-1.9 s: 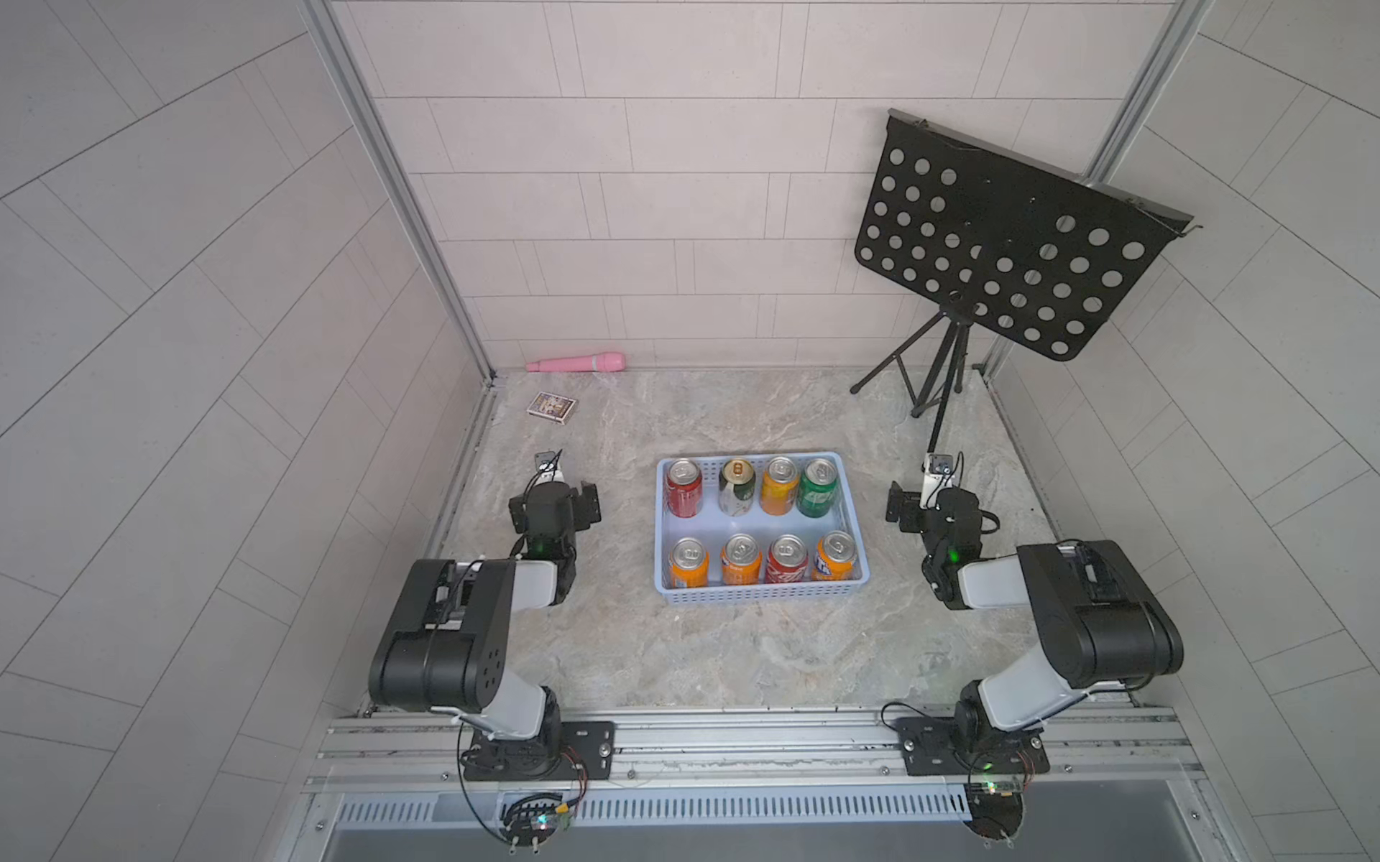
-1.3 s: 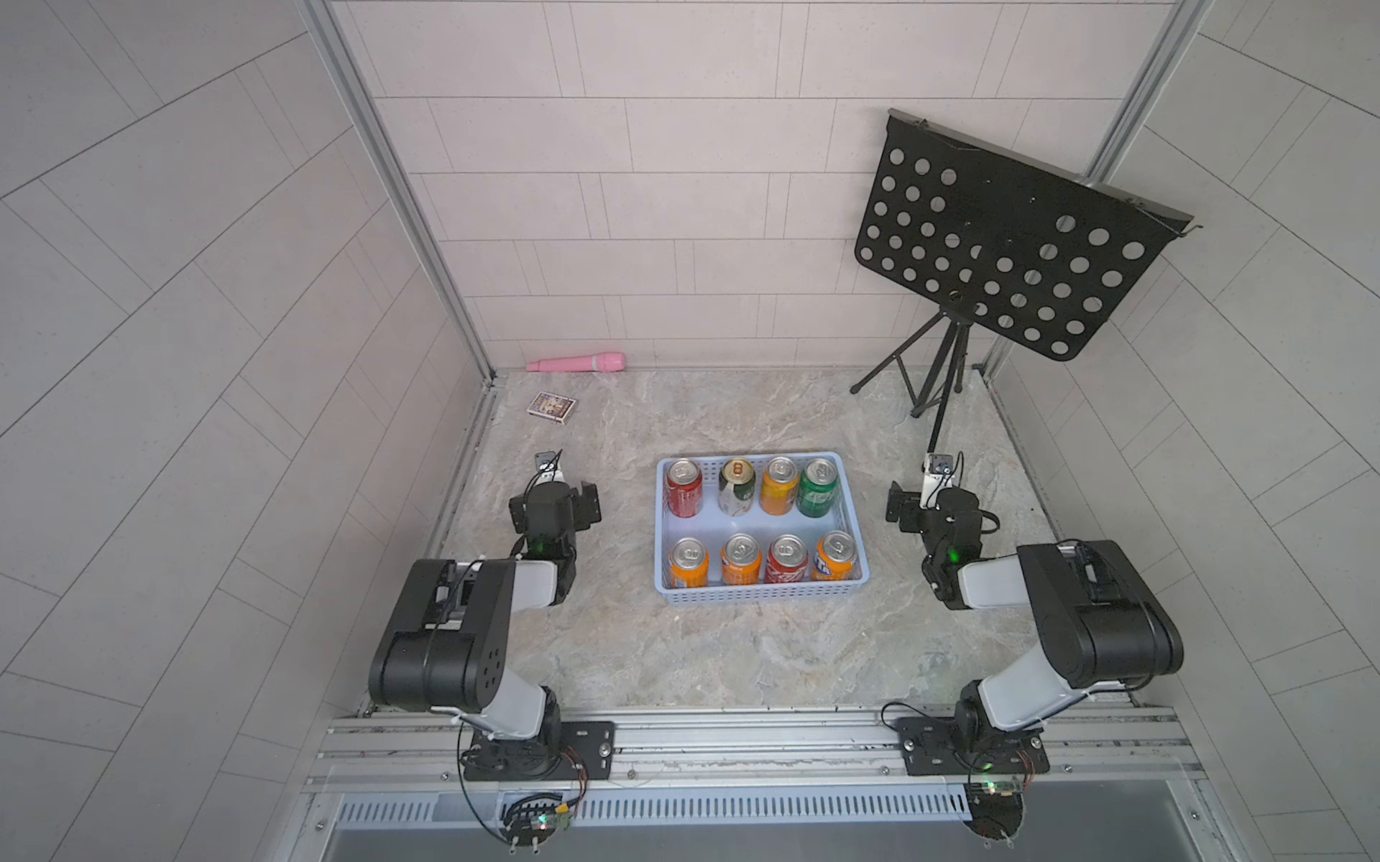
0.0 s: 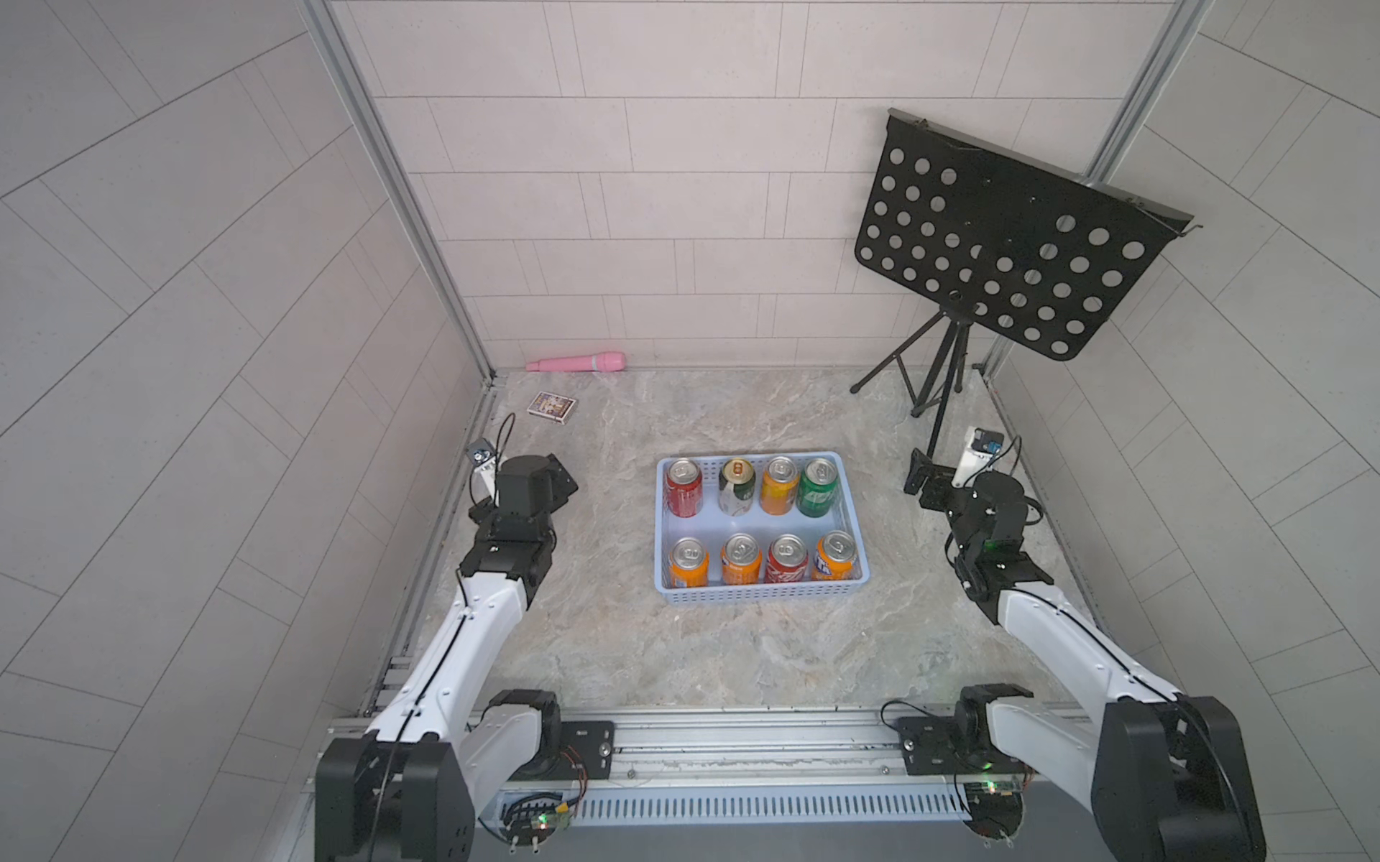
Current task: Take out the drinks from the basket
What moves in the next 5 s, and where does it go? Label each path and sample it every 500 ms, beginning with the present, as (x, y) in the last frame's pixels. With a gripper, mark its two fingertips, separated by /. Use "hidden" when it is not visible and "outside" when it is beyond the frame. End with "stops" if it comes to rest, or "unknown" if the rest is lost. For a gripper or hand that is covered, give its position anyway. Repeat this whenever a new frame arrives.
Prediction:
left gripper: (477, 519)/(571, 483) (546, 444)/(593, 429) (596, 423)/(622, 416) (617, 435)/(642, 429) (628, 445)/(654, 440) (636, 453)/(662, 449) stops
right gripper: (908, 478)/(929, 493) (892, 475)/(915, 489) (855, 474)/(880, 483) (831, 494)/(858, 498) (828, 527)/(857, 526) (823, 550)/(854, 545) stops

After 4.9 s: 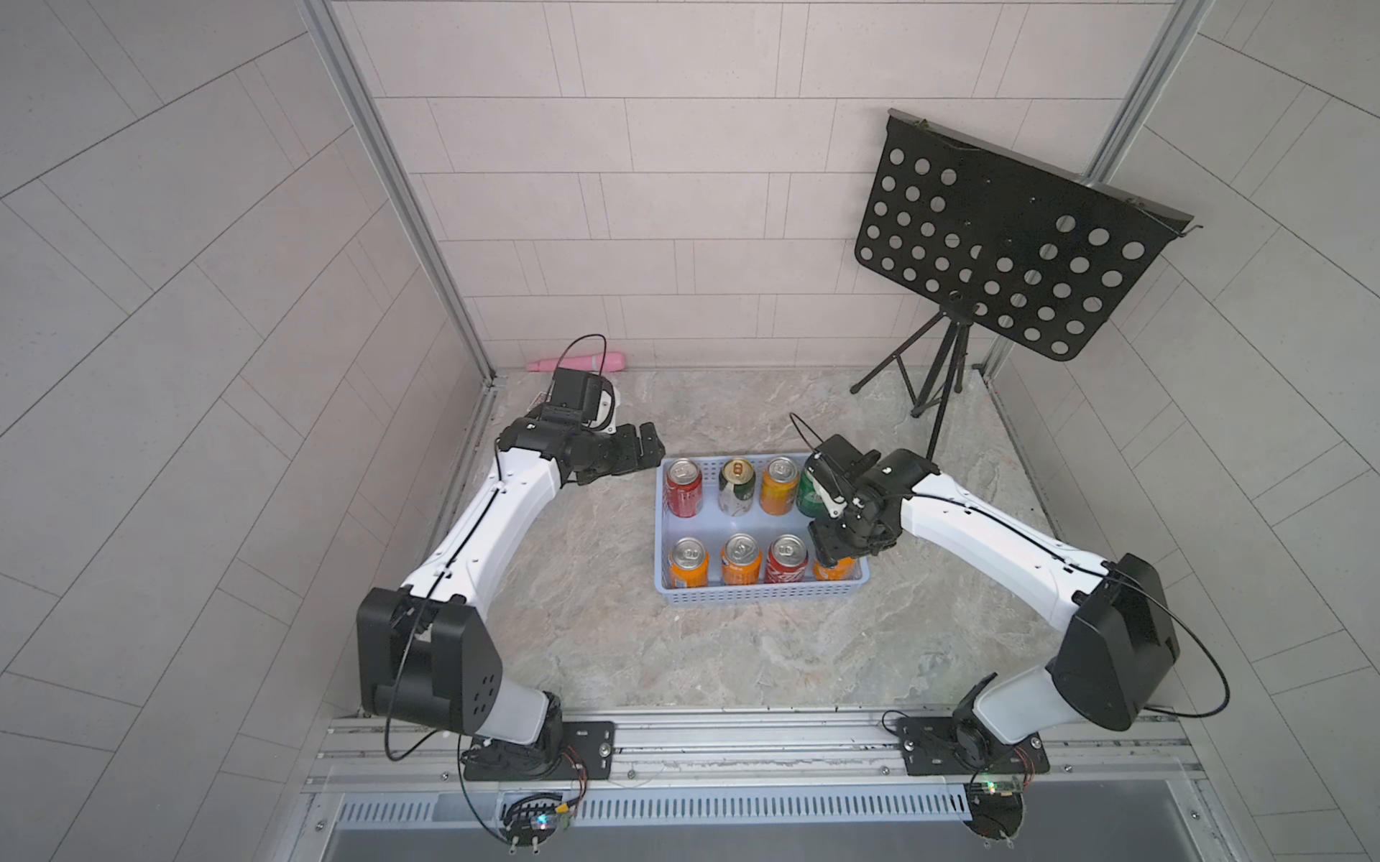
orange Fanta can: (834, 556) (832, 541) (845, 517) (868, 501) (891, 519) (895, 543) (893, 553) stops
left gripper: (636, 457)/(662, 453) (645, 450)/(671, 446) (658, 434)/(685, 430) (672, 433)/(700, 429) (673, 441)/(700, 438) (662, 448)/(687, 446) (655, 450)/(681, 448) (656, 450)/(682, 448) (657, 450)/(683, 448) (658, 450)/(684, 448) (664, 437)/(690, 435)
right gripper: (819, 552)/(852, 543) (822, 532)/(854, 526) (836, 508)/(867, 503) (857, 491)/(888, 488) (877, 509)/(909, 505) (881, 533)/(914, 529) (880, 546)/(912, 542) (880, 554)/(912, 552) (877, 554)/(913, 552) (874, 554)/(914, 552) (877, 525)/(912, 524)

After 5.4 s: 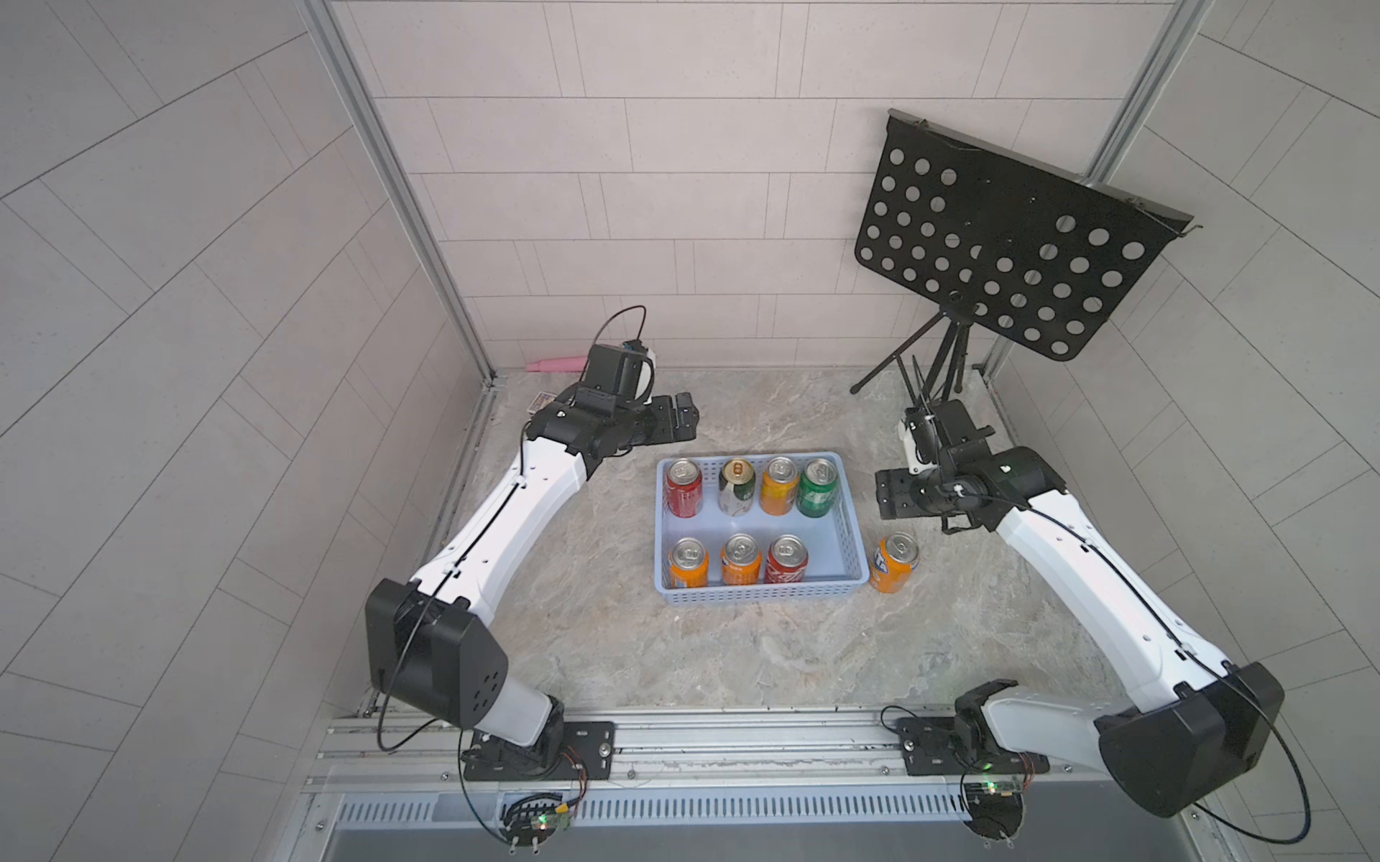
left gripper: (671, 425)/(696, 422) (678, 432)/(703, 429) (681, 442)/(706, 439) (682, 447)/(708, 444) (684, 448)/(709, 444) (684, 448)/(710, 444) (686, 448)/(712, 444) (686, 448)/(712, 444) (686, 447)/(712, 442) (697, 440)/(724, 436) (713, 432)/(741, 427)
right gripper: (880, 498)/(910, 498) (858, 472)/(886, 472) (836, 464)/(864, 463) (816, 467)/(847, 464) (802, 473)/(837, 468) (799, 476)/(835, 472) (798, 478)/(832, 476) (798, 478)/(832, 476) (799, 480)/(832, 476) (805, 470)/(838, 466) (812, 456)/(845, 451)

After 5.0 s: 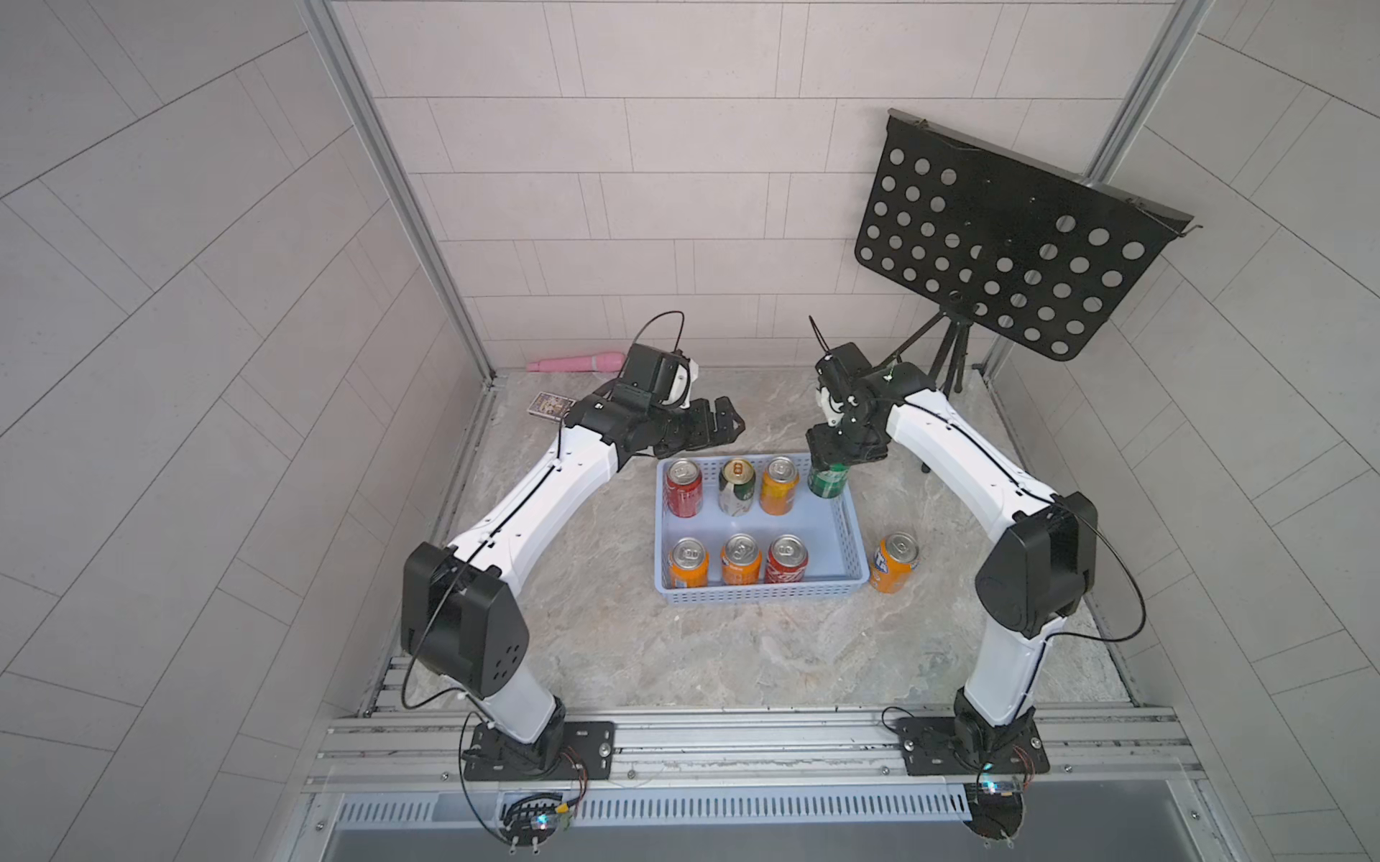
green Sprite can: (828, 470) (856, 456) (875, 468) (879, 488) (877, 499) stops
left gripper: (714, 431)/(742, 427) (744, 428)/(771, 428) (717, 440)/(742, 440) (689, 449)/(713, 449) (680, 453)/(704, 453) (684, 453)/(707, 453) (664, 453)/(687, 452) (644, 453)/(668, 451) stops
right gripper: (813, 455)/(845, 450) (841, 437)/(874, 436) (860, 449)/(893, 448) (863, 470)/(895, 468) (860, 483)/(893, 481) (858, 487)/(893, 485) (861, 472)/(893, 471) (864, 456)/(893, 458) (847, 439)/(875, 443) (806, 436)/(835, 439) (775, 448)/(806, 447)

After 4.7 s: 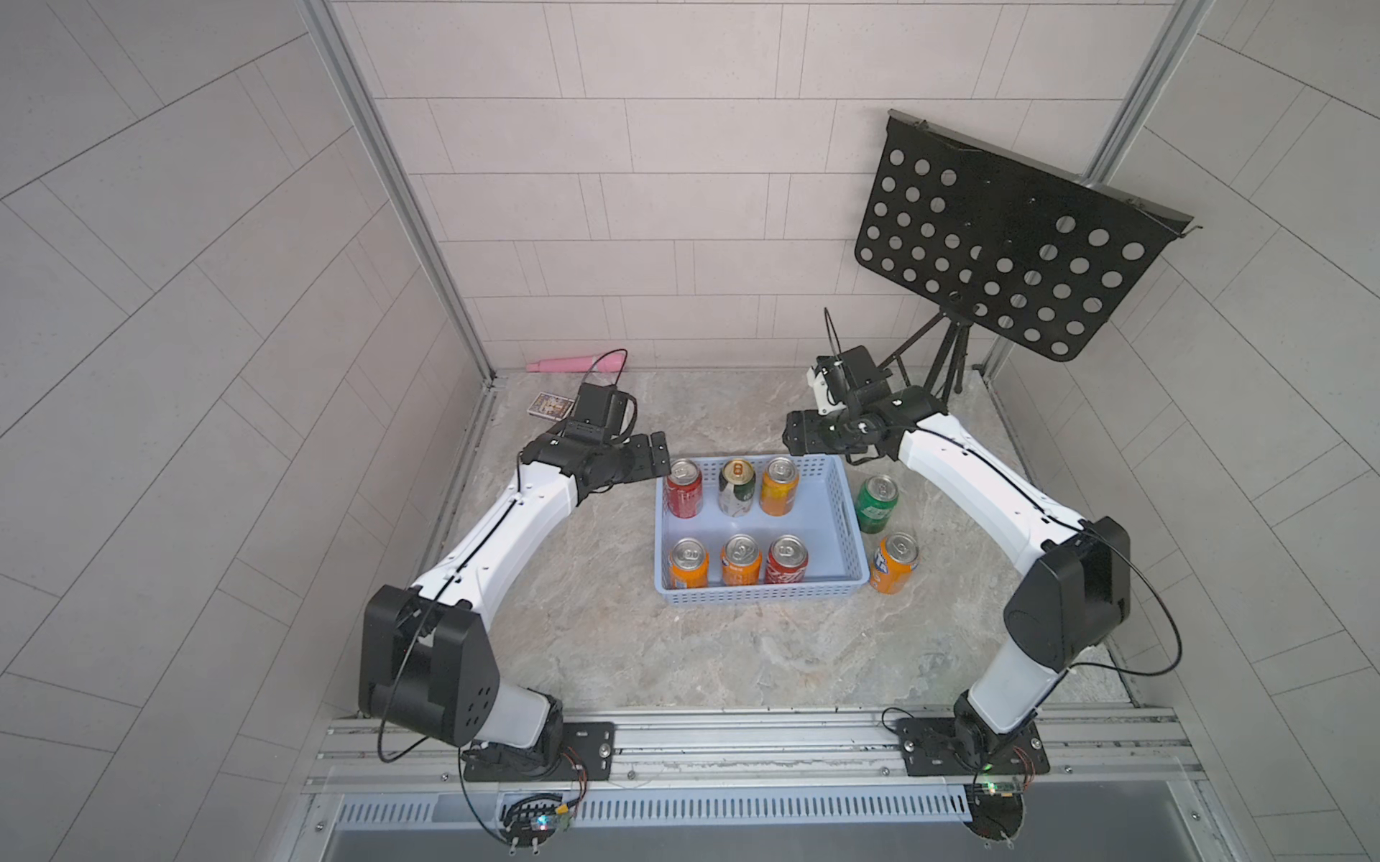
yellow-orange soda can: (778, 485) (778, 485) (778, 485) (778, 485) (778, 485) (780, 477) (782, 464) (784, 451) (785, 434) stops
left gripper: (645, 465)/(668, 461) (643, 461)/(666, 457) (644, 461)/(668, 457) (645, 461)/(668, 457) (645, 461)/(668, 457) (650, 452)/(675, 447) (659, 438)/(687, 430) (669, 423)/(698, 413) (673, 412)/(703, 403) stops
right gripper: (787, 440)/(817, 440) (767, 454)/(799, 452) (762, 465)/(797, 462) (759, 474)/(796, 471) (761, 474)/(794, 472) (764, 466)/(795, 463) (767, 452)/(798, 449) (771, 438)/(802, 434) (772, 421)/(802, 417) stops

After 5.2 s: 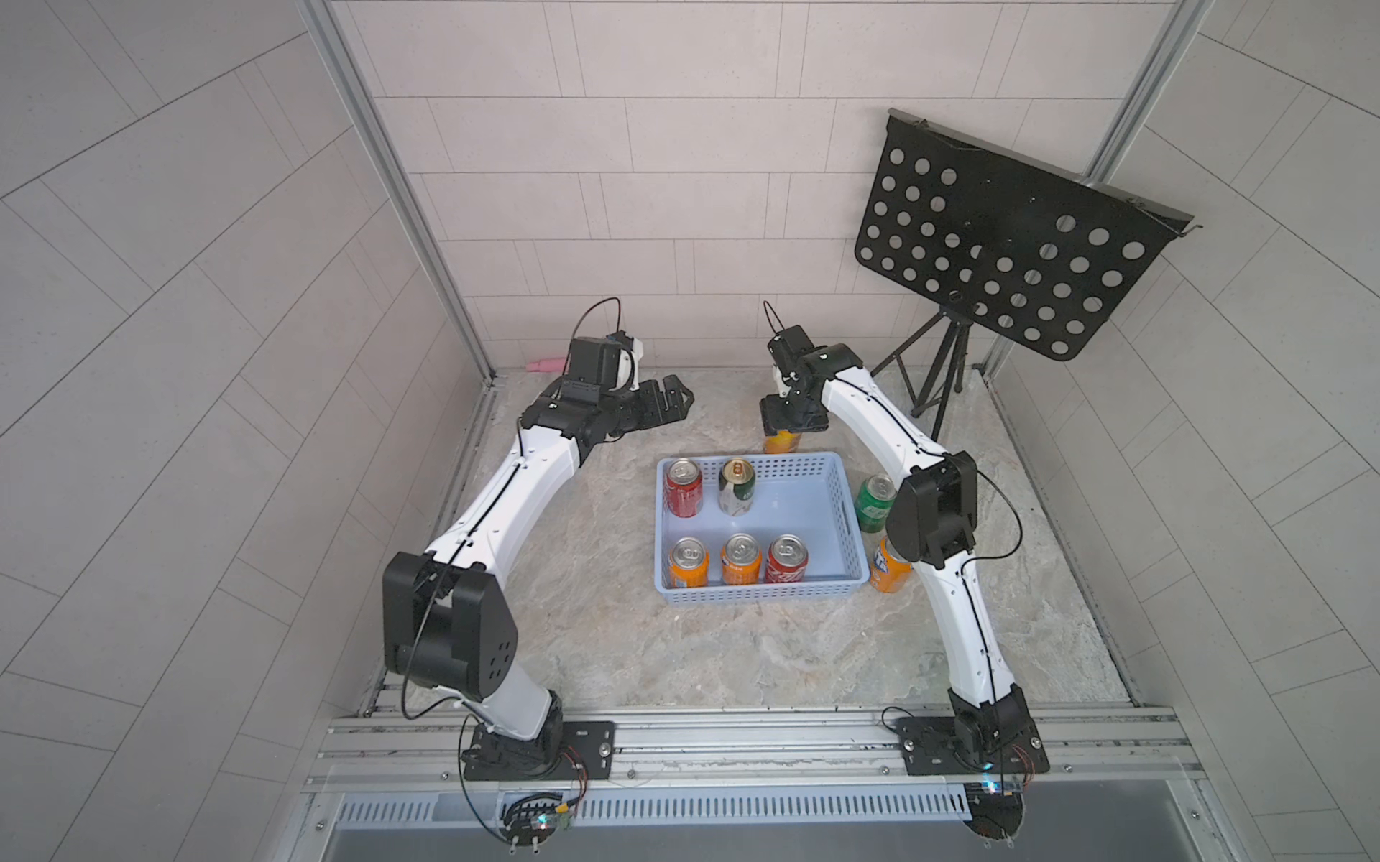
left gripper: (662, 407)/(692, 401) (662, 407)/(692, 401) (662, 408)/(692, 402) (662, 409)/(692, 403) (662, 420)/(691, 413) (656, 437)/(684, 430) (647, 450)/(675, 444) stops
right gripper: (765, 422)/(796, 418) (764, 429)/(796, 425) (762, 429)/(796, 425) (760, 427)/(796, 423) (784, 412)/(816, 409) (798, 453)/(828, 449) (792, 523)/(822, 516) (775, 542)/(808, 533) (767, 555)/(804, 545) (767, 563)/(804, 552) (770, 567)/(804, 556)

